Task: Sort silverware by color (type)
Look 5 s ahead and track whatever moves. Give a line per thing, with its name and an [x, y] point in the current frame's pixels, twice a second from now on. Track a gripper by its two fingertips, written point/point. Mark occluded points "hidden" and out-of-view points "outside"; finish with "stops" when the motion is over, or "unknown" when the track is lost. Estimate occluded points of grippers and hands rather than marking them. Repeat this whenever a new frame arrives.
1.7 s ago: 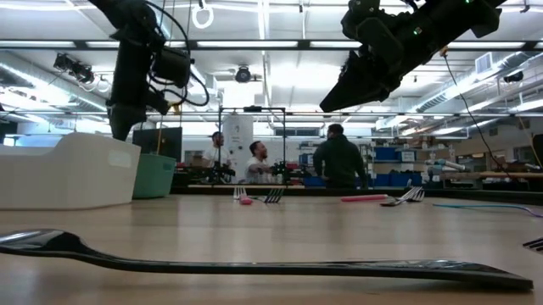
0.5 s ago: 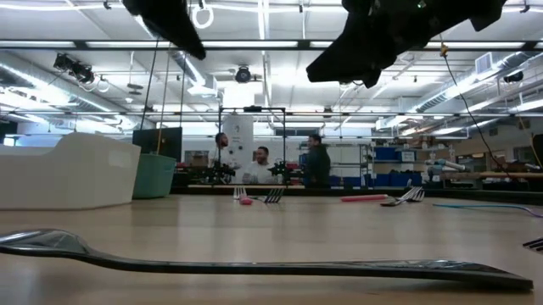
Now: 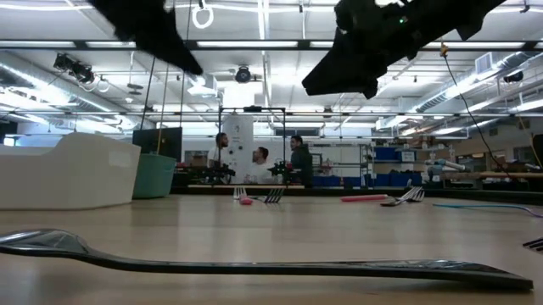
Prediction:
robot's left gripper: [201, 75]/[203, 76] [219, 90]/[222, 91] [210, 123]/[213, 126] [220, 118]/[223, 121] [239, 122]/[242, 123] [254, 113]/[255, 112] [237, 51]/[233, 45] [211, 24]/[206, 17] [209, 29]/[203, 23] stops
robot's right gripper: [304, 84]/[308, 91] [306, 110]/[313, 113] [314, 122]/[320, 124] [296, 84]/[301, 87] [298, 85]/[303, 88] [302, 103]/[307, 105] [305, 113]/[310, 117] [276, 107]/[282, 113] [253, 142]/[261, 145] [256, 152]/[266, 156] [251, 175]/[261, 177]

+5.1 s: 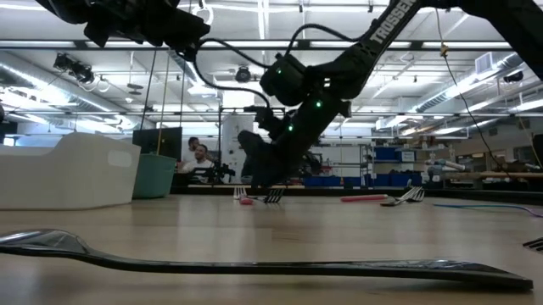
iridescent fork: [266, 197] [265, 197] [265, 197] [275, 197] [284, 191] [292, 147] [302, 79] [302, 33] [290, 19] [286, 22] [281, 25]
robot's left gripper: [209, 29]/[203, 24] [208, 32]/[202, 26] [207, 34]/[201, 28] [207, 34]/[201, 28] [206, 36]/[200, 30] [206, 38]/[200, 32] [220, 52]/[217, 47] [257, 53]/[257, 47] [262, 20]/[261, 12] [259, 15]/[258, 7] [258, 15]/[257, 7]
robot's right gripper: [253, 183]/[262, 185] [249, 175]/[258, 177] [254, 196]/[263, 196] [262, 202]/[268, 203] [266, 200]/[268, 200] [291, 162]/[292, 162] [307, 81]/[308, 81] [307, 36]/[308, 35] [289, 20]/[290, 20] [284, 16]/[285, 16] [279, 21]/[280, 21]

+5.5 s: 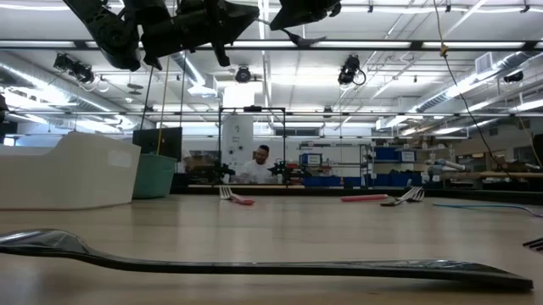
iridescent fork: [277, 27] [275, 31] [262, 38] [221, 41] [182, 46] [143, 51] [82, 64] [42, 78] [36, 89] [40, 100] [44, 103]
white plastic bin: [63, 173] [63, 173] [63, 173] [63, 173] [63, 173] [63, 173] [63, 173] [63, 173] [63, 173] [45, 148] [50, 155]
robot's left gripper: [258, 12]/[258, 10] [260, 13]/[260, 13] [250, 9]/[250, 8] [215, 5]/[215, 4] outside [159, 17]/[159, 16] [122, 8]/[121, 7] [89, 62]/[89, 62] [78, 84]/[78, 84] [79, 103]/[78, 103] [91, 99]/[91, 99]
robot's right gripper: [274, 25]/[275, 25] [271, 25]/[274, 25] [302, 27]/[307, 23] [326, 52]/[330, 47] [342, 78]/[346, 74] [341, 87]/[345, 84] [344, 98]/[349, 95] [345, 101]/[349, 98] stops

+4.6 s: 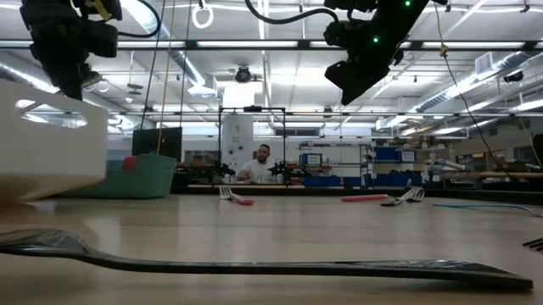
iridescent fork: [41, 103] [45, 103] [49, 105] [52, 107] [56, 109] hidden hidden hidden hidden hidden hidden
white plastic bin: [41, 142] [53, 158] [62, 171] stops
robot's left gripper: [80, 104]/[79, 103] [88, 102]/[88, 101] [101, 85]/[101, 84] [106, 90]/[106, 90] [106, 102]/[105, 101] [92, 115]/[92, 115] [86, 132]/[83, 130] [85, 131]/[81, 129] [170, 74]/[168, 69] [221, 84]/[218, 79] [171, 60]/[165, 52]
robot's right gripper: [344, 103]/[349, 100] [343, 103]/[347, 100] [342, 102]/[347, 100] [342, 102]/[347, 100] [343, 103]/[347, 100] [343, 104]/[347, 101] [343, 105]/[347, 102] [342, 106]/[347, 103] [336, 114]/[340, 113] [352, 128]/[355, 128] [420, 134]/[423, 134]

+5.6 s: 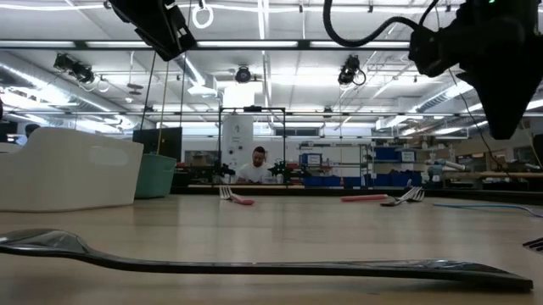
iridescent fork: hidden hidden hidden hidden hidden hidden hidden hidden hidden [445, 103] [384, 55]
black fork: [536, 245] [536, 245] [536, 245] [536, 245] [536, 245] [536, 245] [536, 245] [533, 238] [526, 227] [518, 215] [518, 215]
robot's left gripper: [176, 54]/[171, 47] [176, 54]/[170, 47] [175, 55]/[169, 48] [176, 54]/[170, 48] [176, 54]/[170, 47] [179, 53]/[173, 46] [183, 49]/[177, 42] [184, 49]/[178, 42] [184, 49]/[179, 42] [201, 54]/[198, 48] [239, 28]/[238, 22]
robot's right gripper: [505, 137]/[509, 137] outside outside outside outside outside outside outside outside [426, 97]/[427, 97] [370, 39]/[371, 39]

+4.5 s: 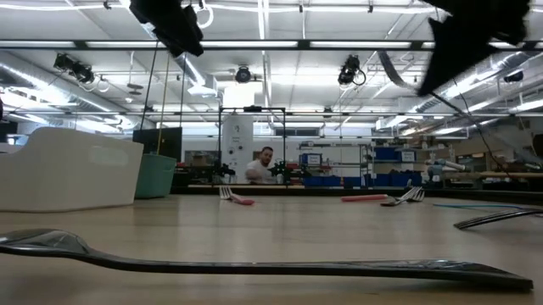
iridescent fork: [445, 103] [384, 55] [355, 41] [351, 34] [347, 30] [350, 29] [340, 33] [335, 37] [291, 40] [219, 42] [147, 45]
robot's left gripper: [201, 54]/[198, 48] [239, 28]/[238, 22] [289, 34]/[290, 28] [318, 23]/[321, 17] [324, 4]/outside outside outside outside outside [283, 10]/[283, 9] outside
robot's right gripper: [426, 97]/[427, 97] [370, 39]/[371, 39] [342, 20]/[343, 21] [334, 8]/[335, 9] [328, 3]/[330, 3] [333, 0]/[334, 1] [327, 9]/[328, 9] [323, 8]/[325, 9] [322, 14]/[327, 16] [324, 17]/[331, 20] [322, 23]/[329, 26]

